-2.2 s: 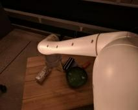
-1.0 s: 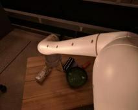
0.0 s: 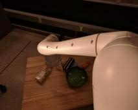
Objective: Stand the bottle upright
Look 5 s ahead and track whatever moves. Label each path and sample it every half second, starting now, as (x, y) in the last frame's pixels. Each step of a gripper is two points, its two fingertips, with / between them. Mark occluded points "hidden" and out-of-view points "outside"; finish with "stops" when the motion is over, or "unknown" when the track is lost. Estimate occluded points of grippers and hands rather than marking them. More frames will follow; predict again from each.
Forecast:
robot's right gripper: (48, 71)/(61, 70) (44, 61)/(57, 62) (43, 60)/(56, 61) (43, 60)/(56, 61) (43, 60)/(56, 61) (43, 60)/(56, 61) (43, 61)/(56, 62) (45, 64)/(56, 66) (45, 62)/(56, 64) (42, 60)/(53, 62) (42, 63)/(53, 65)

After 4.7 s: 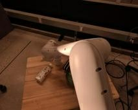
white labelled plastic bottle: (44, 74) (44, 74) (44, 74) (45, 75) (46, 73) (46, 71) (48, 68) (48, 66) (46, 62) (46, 61) (46, 60)
robot's right gripper: (42, 61)/(53, 64) (43, 64)/(53, 67) (44, 66)/(54, 69) (46, 66)/(50, 67) (49, 65)/(50, 66) (49, 61)/(50, 62) (49, 59)/(50, 59) (44, 57)/(45, 56) (41, 53)/(42, 52) (40, 51)/(41, 50) (39, 51)/(40, 51)

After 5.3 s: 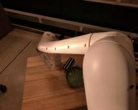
white labelled plastic bottle: (46, 60) (42, 57) (38, 54) (36, 62) (36, 65) (39, 65) (43, 63) (44, 63) (47, 61) (47, 60) (46, 59)
robot's right gripper: (39, 51)/(40, 50) (33, 47)/(34, 46) (31, 47)/(32, 46) (31, 56)/(32, 55) (30, 58)/(31, 57) (33, 58)/(34, 57) (38, 56)/(39, 55) (38, 56)/(39, 55) (43, 54)/(44, 53) (42, 53)/(43, 52) (41, 56)/(45, 48)

